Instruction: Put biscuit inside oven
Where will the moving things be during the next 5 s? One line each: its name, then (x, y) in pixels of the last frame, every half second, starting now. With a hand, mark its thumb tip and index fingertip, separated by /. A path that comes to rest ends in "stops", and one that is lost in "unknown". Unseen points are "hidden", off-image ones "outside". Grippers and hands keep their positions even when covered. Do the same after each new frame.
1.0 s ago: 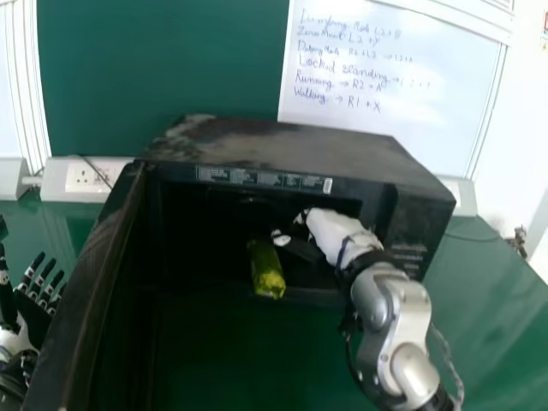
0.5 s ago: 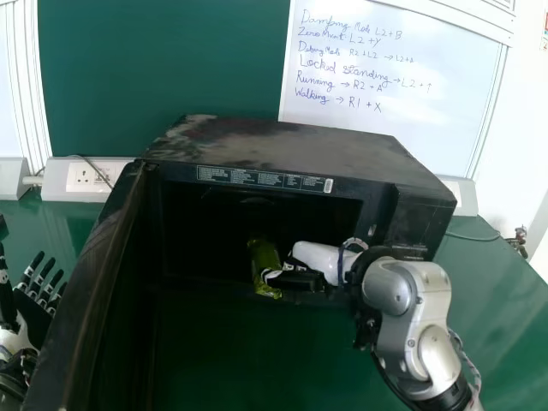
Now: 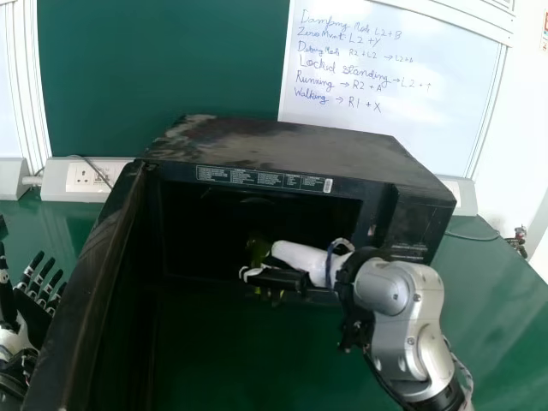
yellow-green biscuit packet: (266, 268) (266, 268) (267, 268) (272, 266) (276, 265) (278, 264) (278, 261) (276, 262) (276, 262) (276, 261) (284, 258)
right robot hand: (241, 274)/(259, 267) (225, 281)/(244, 273) (230, 287)/(250, 276) (243, 289)/(263, 270) (249, 285)/(269, 266) (248, 276)/(267, 259) (251, 266)/(269, 251) (254, 238)/(268, 233) (247, 233)/(263, 233) (260, 283)/(271, 264) (266, 285)/(283, 264)

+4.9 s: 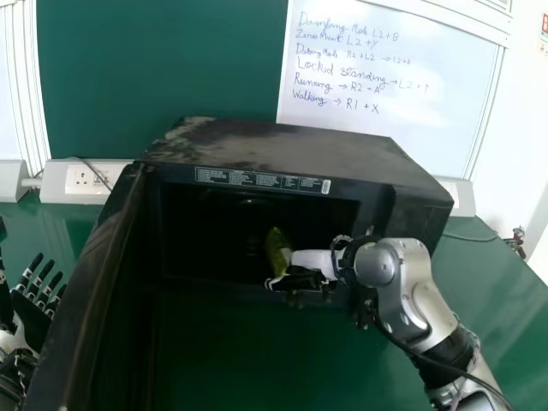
yellow-green biscuit packet: (283, 259) (288, 253) (284, 250) (280, 247) stops
black oven door: (93, 301) (93, 301) (93, 301) (93, 301) (93, 301) (93, 301) (93, 301) (99, 302) (134, 302) (168, 303) (188, 304)
left robot hand: (0, 248)/(40, 254) (0, 248)/(40, 254) (0, 248)/(40, 255) (0, 248)/(40, 256) (0, 249)/(40, 256) (0, 253)/(37, 256) (0, 266)/(33, 257) (6, 271)/(40, 254) (38, 257)/(77, 252) (70, 244)/(113, 251) (89, 235)/(135, 250)
right robot hand: (267, 285)/(283, 263) (263, 284)/(280, 268) (260, 274)/(277, 259) (258, 264)/(273, 249) (260, 259)/(273, 245) (284, 273)/(288, 261) (325, 273)/(317, 267) (369, 280)/(358, 276) (394, 275)/(382, 283) (420, 271)/(405, 290) (435, 268)/(420, 295)

